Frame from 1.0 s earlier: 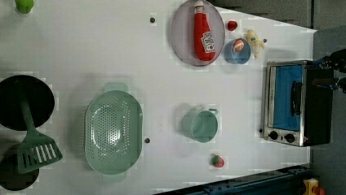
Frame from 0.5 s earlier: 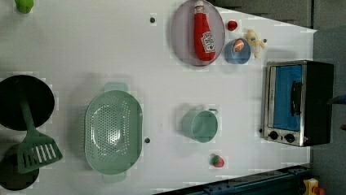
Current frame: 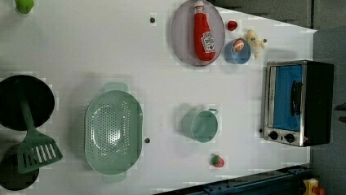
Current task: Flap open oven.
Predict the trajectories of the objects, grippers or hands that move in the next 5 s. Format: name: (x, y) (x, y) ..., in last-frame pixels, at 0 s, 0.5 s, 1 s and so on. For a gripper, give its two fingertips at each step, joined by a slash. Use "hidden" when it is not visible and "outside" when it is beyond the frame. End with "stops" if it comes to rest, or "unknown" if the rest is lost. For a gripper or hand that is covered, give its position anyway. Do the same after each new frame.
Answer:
blue oven door with black handle: (287, 98) (287, 98) (287, 98) (287, 98) (287, 98) (287, 98) (281, 98) (274, 97) (267, 97) (258, 96) (258, 96)
robot gripper: (334, 108)/(338, 119) (325, 110)/(329, 118) (316, 111)/(320, 118) (308, 112)/(312, 117) (302, 106)/(305, 111) (297, 101)/(299, 106) (284, 99)/(285, 104) (270, 97)/(271, 102) (257, 95)/(257, 100) (243, 94)/(244, 99) (243, 82)/(244, 88)

